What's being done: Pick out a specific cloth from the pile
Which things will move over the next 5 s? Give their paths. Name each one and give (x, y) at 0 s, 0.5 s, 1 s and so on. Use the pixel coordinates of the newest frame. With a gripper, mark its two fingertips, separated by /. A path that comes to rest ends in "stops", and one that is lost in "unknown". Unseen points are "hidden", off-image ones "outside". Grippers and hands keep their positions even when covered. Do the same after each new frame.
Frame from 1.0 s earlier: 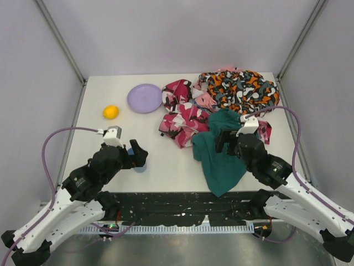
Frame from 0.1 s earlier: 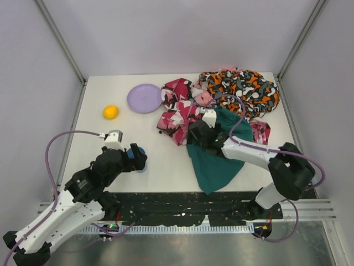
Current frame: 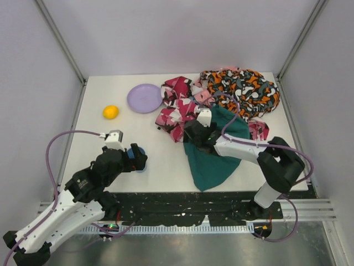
dark teal cloth: (216, 147) (212, 142) (230, 115) (237, 98) (240, 95) (242, 96) (250, 98) (252, 101) (254, 106) (255, 104) (256, 103)
pink camouflage cloth: (181, 110) (180, 106) (193, 91) (200, 85) (200, 85) (201, 85) (215, 88) (224, 86) (219, 87) (210, 90) (208, 91)
orange and black camouflage cloth: (242, 92) (243, 91) (253, 78) (257, 75) (254, 74) (254, 74) (258, 72) stops
light pink patterned cloth: (206, 92) (205, 90) (214, 82) hidden hidden hidden hidden hidden hidden hidden hidden
light blue drawstring cloth: hidden hidden (215, 115) (218, 118) (221, 119) (224, 120) (200, 108) (172, 124) (197, 114) (185, 140) (182, 155)
left gripper: (133, 144)/(146, 157) (133, 144)/(146, 157) (155, 132)/(164, 149) (193, 110)/(196, 131) (213, 106)/(216, 125) (213, 118)/(215, 124) (201, 84)/(201, 88) (190, 87)/(190, 91) (190, 103)/(190, 106) (193, 118)/(192, 121) (190, 132)/(191, 138)
right gripper: (186, 128)/(185, 141) (185, 121)/(185, 125) (224, 91)/(226, 94) (238, 73)/(239, 76) (241, 73)/(242, 76) (243, 75)/(244, 78) (250, 78)/(251, 81) (252, 78)/(253, 82) (253, 80)/(257, 86) (258, 94)/(268, 101) (255, 125)/(267, 133)

